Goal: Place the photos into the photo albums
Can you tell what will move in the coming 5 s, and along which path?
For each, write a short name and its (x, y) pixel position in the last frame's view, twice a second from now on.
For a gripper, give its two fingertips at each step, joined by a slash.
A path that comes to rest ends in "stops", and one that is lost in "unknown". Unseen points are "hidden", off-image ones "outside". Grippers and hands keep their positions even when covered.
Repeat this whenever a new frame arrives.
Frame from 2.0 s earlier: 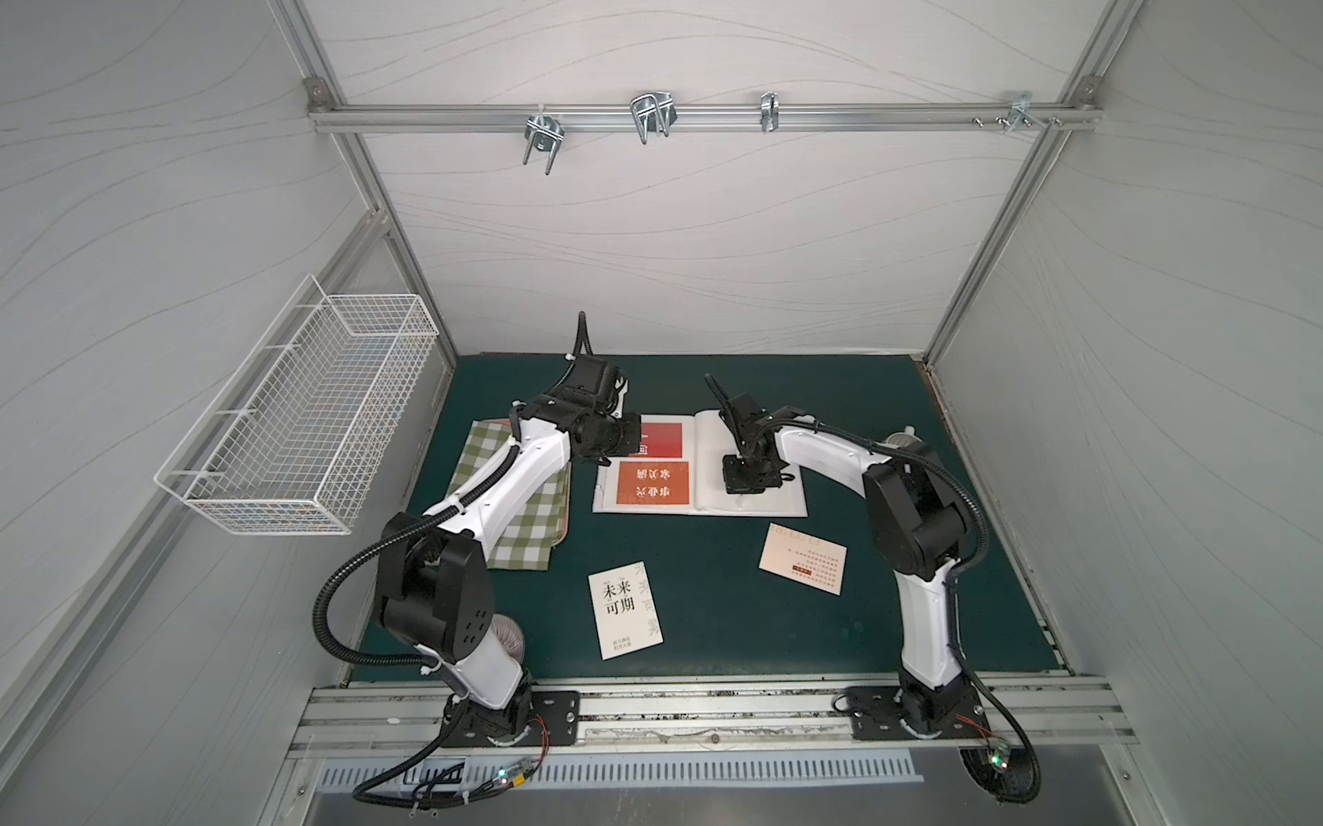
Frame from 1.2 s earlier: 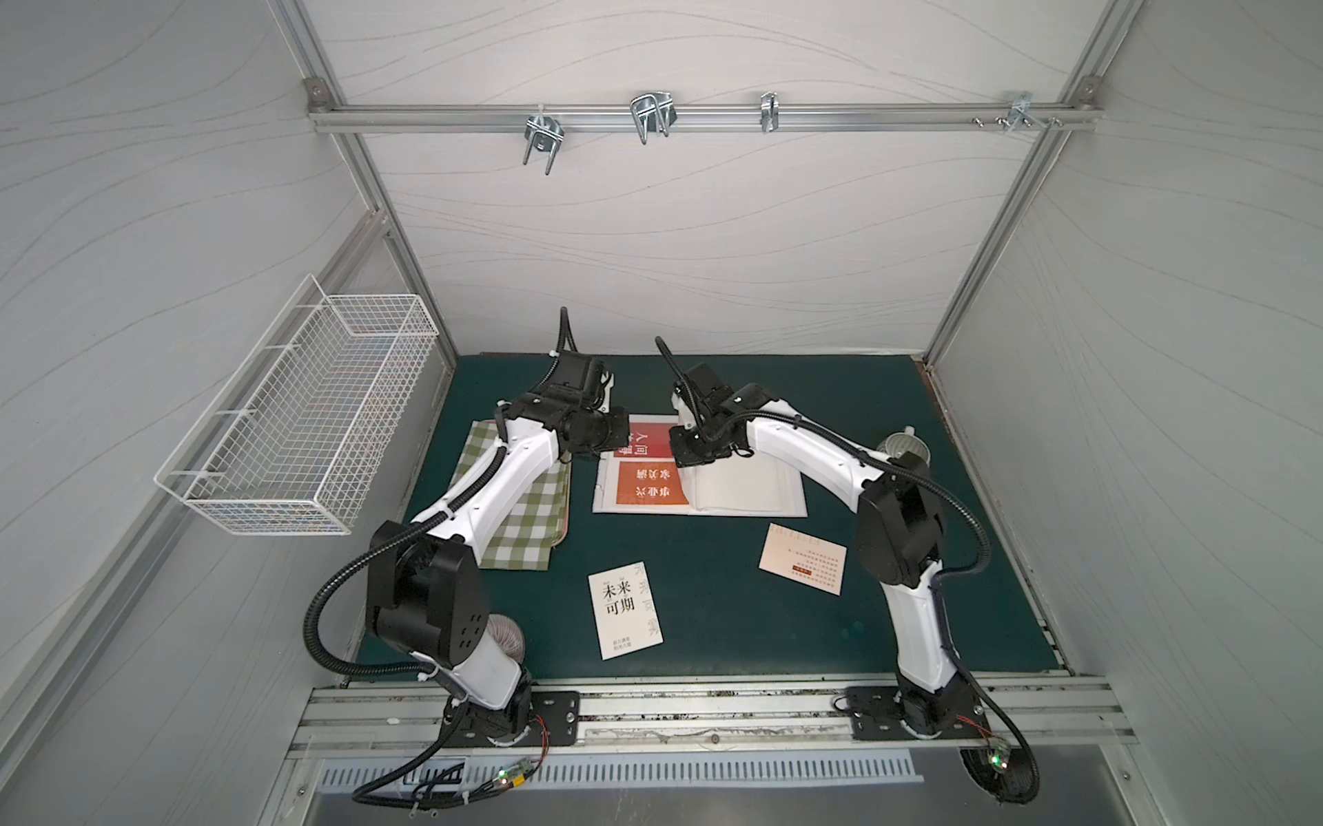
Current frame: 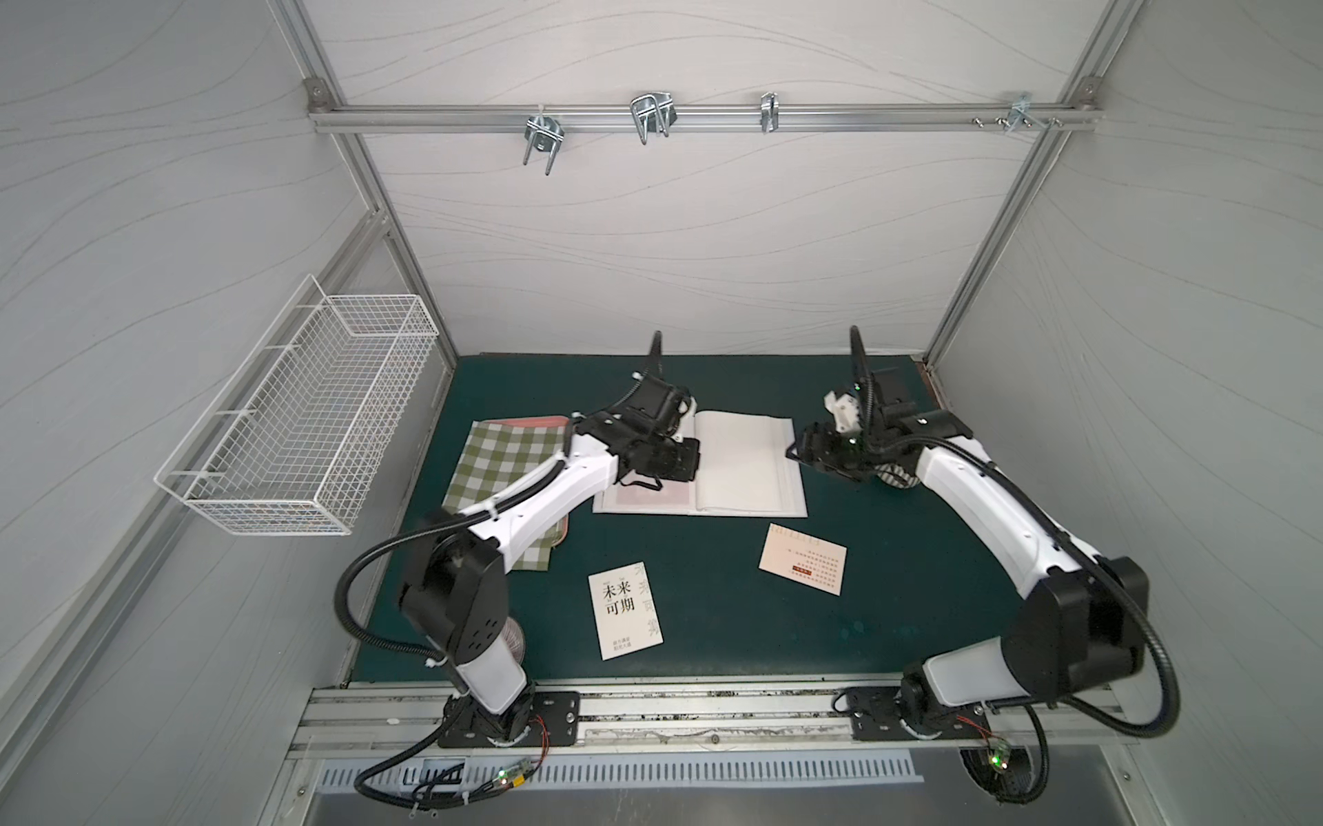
pale pink photo card with red text: (802, 558) (802, 558) (802, 558) (799, 562) (793, 566) (787, 571) (786, 572) (786, 572) (784, 570) (773, 558) (755, 539)
robot's left gripper: (687, 461)/(694, 462) (752, 534)/(759, 535) (761, 556)/(769, 556) (757, 561)/(765, 562) (739, 546)/(747, 546) (744, 560)/(752, 560) (744, 564)/(751, 565) (743, 564)/(750, 564) (738, 558)/(745, 558) (739, 559)/(745, 558) (732, 544)/(739, 544)
robot's right gripper: (785, 451)/(813, 463) (838, 520)/(858, 538) (822, 518)/(844, 534) (806, 548)/(830, 564) (812, 568)/(837, 586) (814, 570)/(839, 588) (803, 567)/(827, 585) (799, 560)/(823, 578) (815, 577)/(842, 597) (794, 568)/(820, 589) (769, 545)/(789, 565)

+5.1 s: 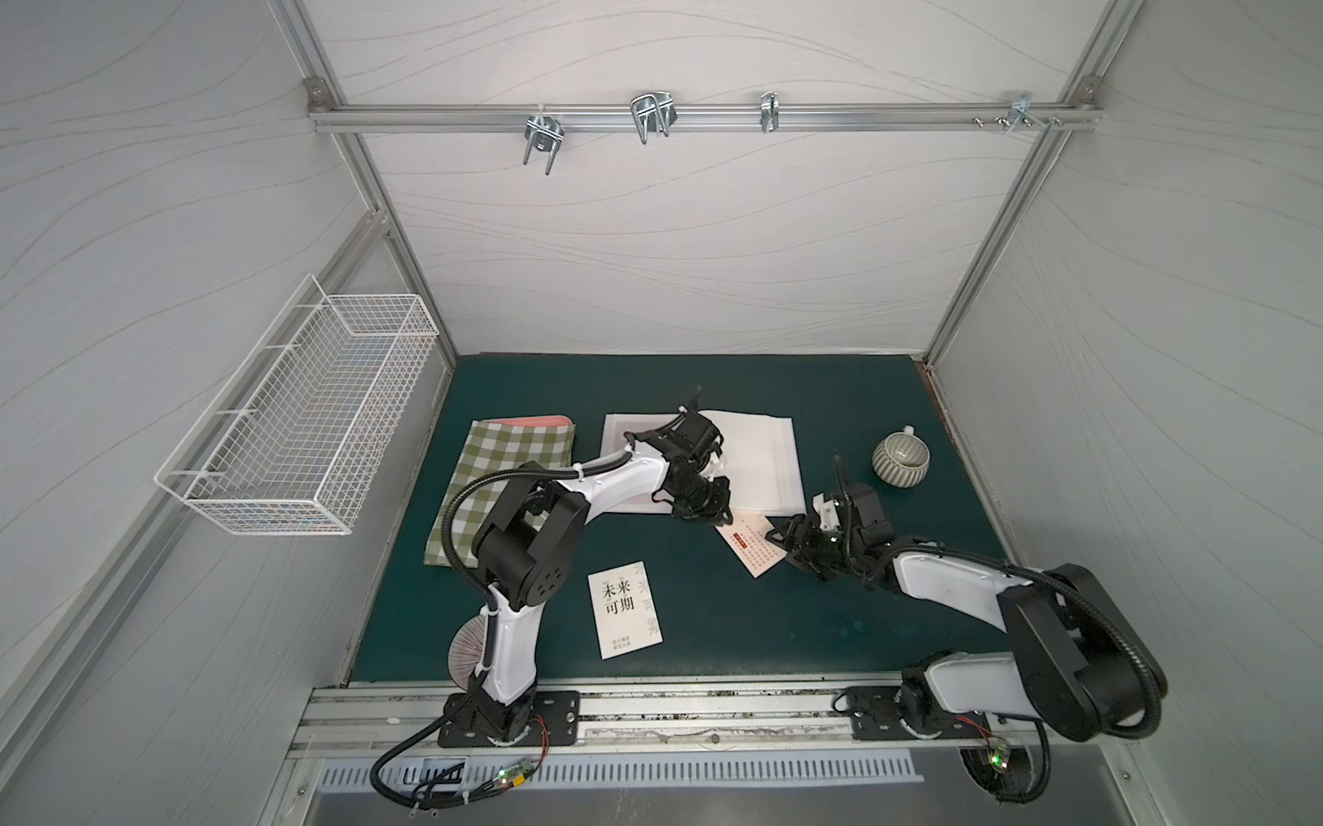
robot's left gripper: (725, 523)/(732, 522) (704, 541)/(713, 539) (711, 541)/(724, 532) (719, 534)/(727, 525) (723, 530)/(729, 521) (731, 524)/(733, 521) (731, 522)/(731, 522) (729, 529)/(729, 529) stops

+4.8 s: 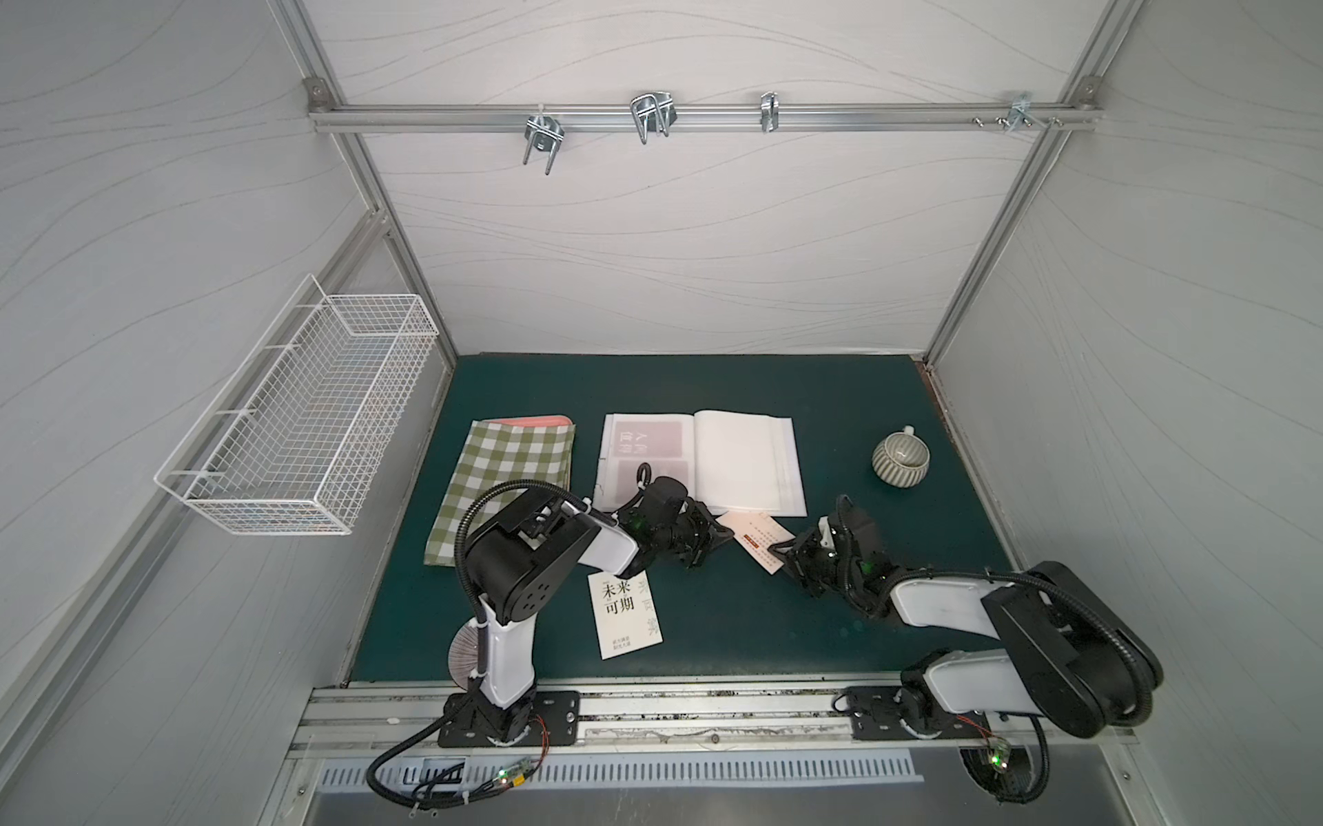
pale pink photo card with red text: (755, 539) (763, 537) (783, 520) (758, 489) (729, 464) (731, 464) (729, 471) (724, 478) (711, 479) (690, 473) (699, 477)
robot's left gripper: (734, 534)/(734, 534) (735, 537)/(735, 537) (733, 543)/(743, 531) (669, 471)/(676, 466) (604, 475)/(607, 472) stops
robot's right gripper: (770, 549)/(774, 557) (779, 547)/(779, 547) (798, 530)/(798, 530) (780, 495)/(780, 495) (736, 462)/(736, 462) (745, 465)/(745, 465) (735, 474)/(735, 474) (736, 483)/(736, 483) (725, 477)/(725, 477) (705, 471)/(705, 471) (716, 476)/(716, 476)

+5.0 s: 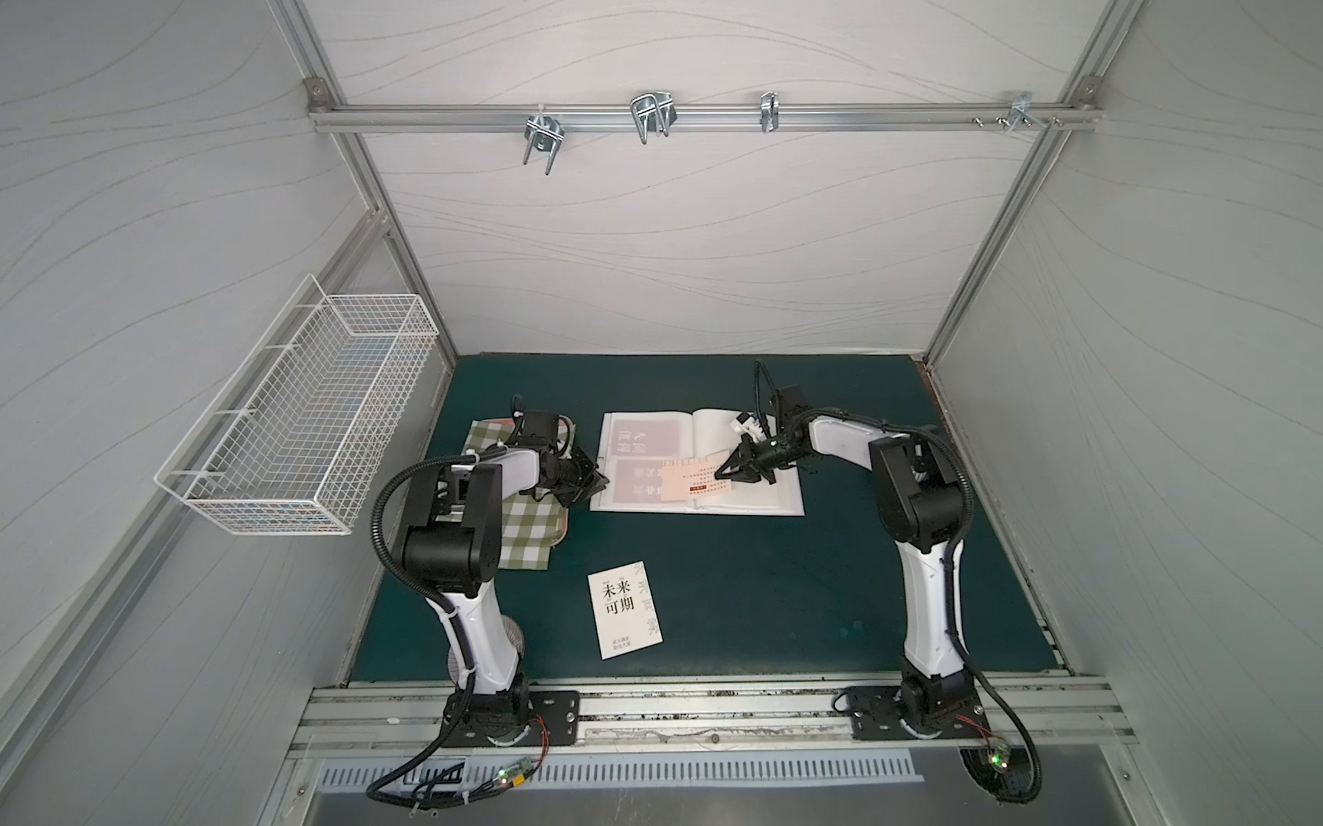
pale pink photo card with red text: (699, 477) (691, 480) (688, 481) (685, 481) (677, 481) (661, 481) (653, 481) stops
robot's right gripper: (716, 476)/(716, 476) (705, 476)/(706, 477) (717, 470)/(727, 474) (736, 473)/(738, 474) (713, 479)/(714, 479) (694, 478)/(696, 478) stops

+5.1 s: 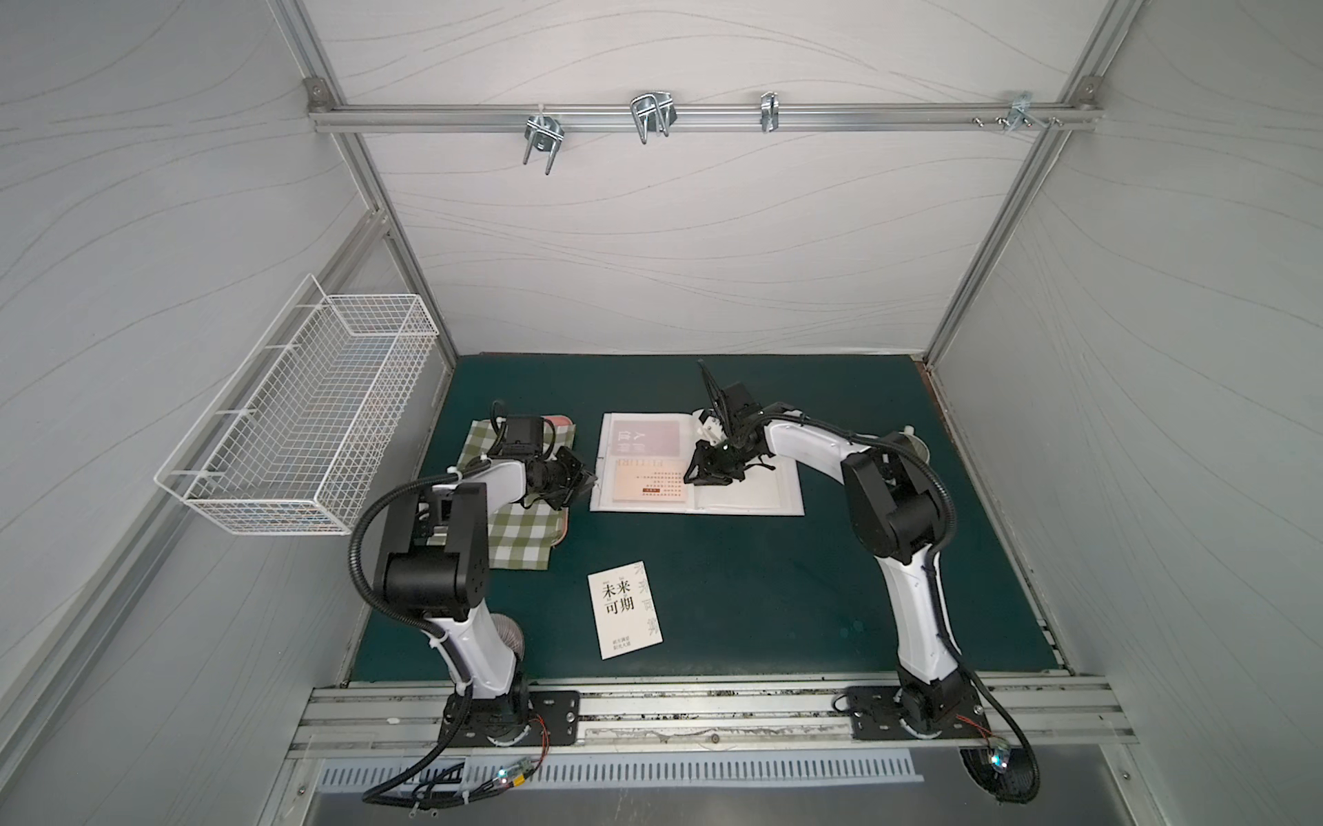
white photo card with black characters: (624, 609) (624, 609) (624, 609) (624, 609) (662, 604) (675, 602) (680, 602) (684, 601) (682, 607) (690, 624) (690, 624)
robot's left gripper: (592, 481)/(595, 477) (578, 501)/(584, 494) (580, 600)/(591, 590) (591, 614)/(602, 604) (630, 601)/(640, 594) (654, 565)/(664, 560) (622, 628)/(634, 622) (640, 631)/(652, 625) (642, 633)/(653, 626) (645, 628)/(657, 622) (627, 649)/(640, 643)
robot's right gripper: (686, 478)/(695, 480) (686, 491)/(696, 491) (633, 570)/(644, 564) (659, 587)/(671, 582) (692, 583)/(705, 581) (706, 545)/(718, 542) (708, 554)/(721, 551) (704, 562)/(717, 559) (700, 573)/(711, 571) (706, 589)/(718, 587) (724, 587)/(737, 586)

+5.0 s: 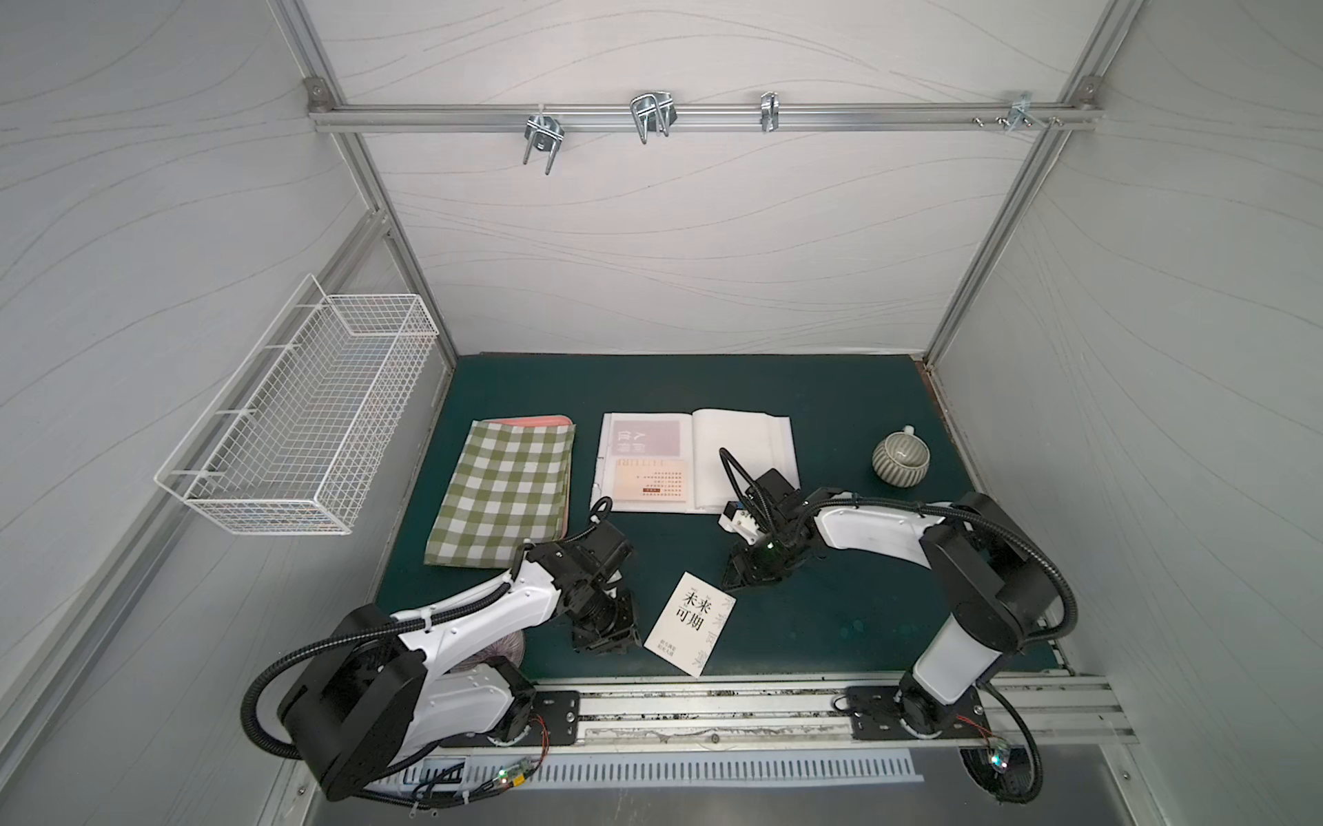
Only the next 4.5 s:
white photo card with black characters: (690, 624) (694, 624) (691, 626) (688, 627) (688, 625) (687, 619) (682, 596) (680, 581) (680, 576) (686, 569)
robot's left gripper: (627, 649)/(640, 643) (669, 657)/(682, 650) (673, 666)/(696, 655) (669, 676)/(692, 664) (669, 672)/(691, 660) (671, 663)/(689, 652) (664, 630)/(680, 618) (657, 617)/(670, 605) (649, 611)/(661, 600) (655, 598)/(660, 594)

